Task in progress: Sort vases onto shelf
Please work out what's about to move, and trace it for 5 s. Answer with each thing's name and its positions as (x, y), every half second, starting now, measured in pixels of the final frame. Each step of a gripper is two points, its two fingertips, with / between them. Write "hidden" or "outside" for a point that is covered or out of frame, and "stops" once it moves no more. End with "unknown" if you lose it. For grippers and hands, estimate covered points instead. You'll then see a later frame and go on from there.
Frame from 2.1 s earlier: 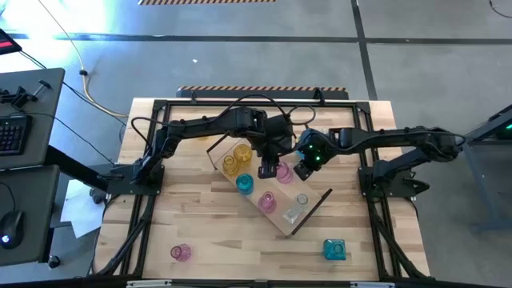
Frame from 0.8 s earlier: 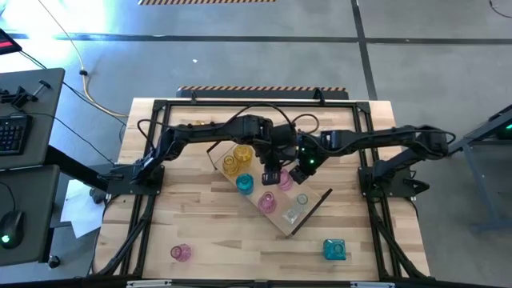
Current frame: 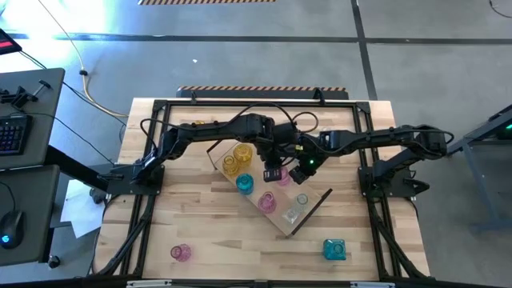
robot's left gripper: (279, 167)/(279, 167) (277, 168)/(277, 169) (277, 169)/(278, 171) (277, 168)/(278, 172) (278, 157)/(279, 161) (270, 153)/(271, 153) (270, 156)/(270, 156) (271, 158)/(271, 158) (262, 141)/(262, 141) (237, 117)/(237, 117) (251, 143)/(251, 143)
robot's right gripper: (294, 181)/(294, 181) (292, 182)/(292, 182) (291, 182)/(291, 182) (291, 182)/(291, 182) (292, 181)/(292, 181) (299, 162)/(299, 162) (318, 136)/(318, 136) stops

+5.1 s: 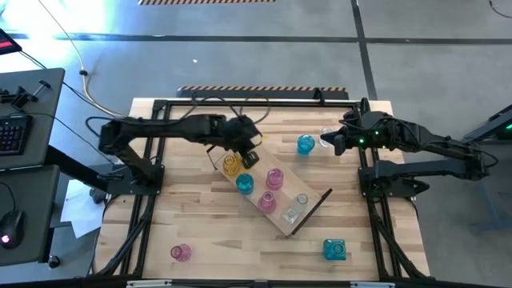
robot's left gripper: (254, 146)/(254, 146) (267, 157)/(267, 157) (268, 166)/(268, 166) (270, 169)/(270, 169) (269, 166)/(269, 166) (272, 170)/(272, 170) (275, 175)/(275, 175) (275, 177)/(275, 177) (278, 157)/(278, 157) (250, 135)/(250, 135) (211, 145)/(211, 145)
robot's right gripper: (320, 136)/(320, 136) (320, 136)/(320, 136) (320, 136)/(320, 136) (320, 136)/(320, 136) (320, 136)/(320, 136) (320, 137)/(320, 137) (320, 137)/(320, 137) (320, 137)/(320, 137) (320, 139)/(320, 139) (319, 142)/(319, 142) (301, 155)/(301, 155)

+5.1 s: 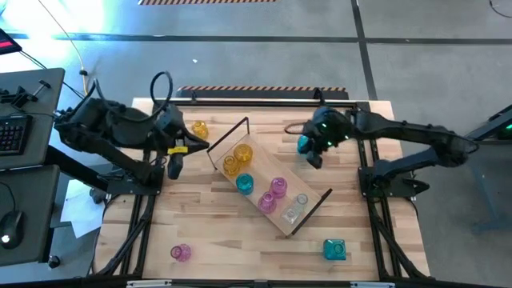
round clear glass vase: hidden (326, 138) (326, 138) (326, 138) (326, 138) (326, 138) (326, 138) (330, 150) (335, 162) (333, 173) (322, 182)
robot's left gripper: (209, 145)/(209, 145) (202, 118)/(202, 118) (212, 116)/(212, 116) (210, 107)/(210, 107) stops
robot's right gripper: (299, 152)/(299, 152) (291, 128)/(291, 128) (317, 123)/(317, 123) (330, 131)/(330, 131) (326, 138)/(328, 133) (326, 142)/(327, 132) (327, 146)/(328, 136) (330, 145)/(330, 144) (339, 156)/(339, 156) (337, 174)/(337, 173) (324, 182)/(324, 182)

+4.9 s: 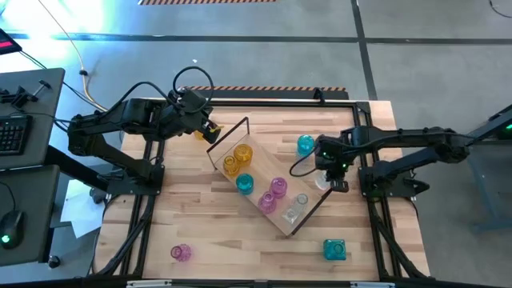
round clear glass vase: (323, 180) (315, 189) (314, 190) (313, 192) (313, 193) stops
robot's right gripper: (327, 180)/(327, 180) (320, 188)/(320, 188) (315, 192)/(315, 191) (315, 193)/(314, 190) (315, 196)/(314, 193) (315, 197)/(314, 193) stops

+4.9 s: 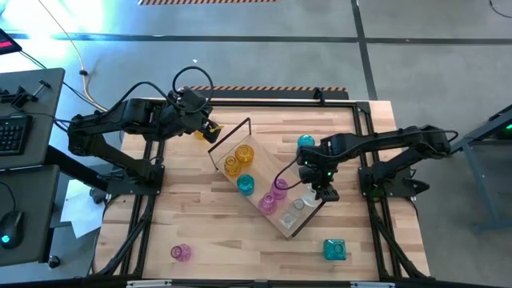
robot's right gripper: (316, 200)/(313, 192) (316, 199)/(313, 190) (317, 201)/(313, 193) (316, 202)/(312, 194) (317, 201)/(312, 193) (311, 192)/(307, 183) (311, 172)/(311, 172) (312, 177)/(312, 177) (316, 182)/(316, 182) (318, 187)/(318, 187) (320, 192)/(320, 192)

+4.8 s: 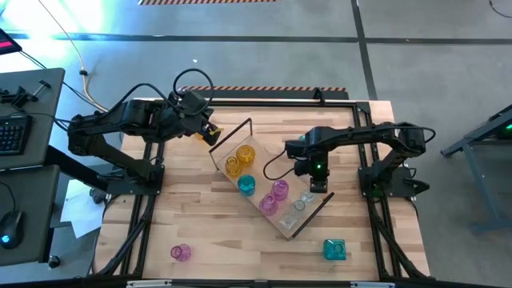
robot's left gripper: (213, 110)/(213, 110) (213, 110)/(213, 110) (213, 110)/(213, 110) (213, 110)/(213, 110) (213, 111)/(213, 111) (213, 111)/(213, 111) (213, 111)/(213, 111) (213, 109)/(213, 109) (213, 110)/(213, 110) (187, 105)/(187, 105) (187, 107)/(187, 107)
robot's right gripper: (319, 191)/(319, 191) (319, 187)/(319, 187) (318, 193)/(318, 193) (320, 199)/(320, 199) (319, 192)/(319, 192) (318, 196)/(318, 196) (317, 201)/(317, 201) (313, 181)/(313, 181) (303, 147)/(303, 145) (300, 139)/(305, 131) (304, 144)/(309, 137)

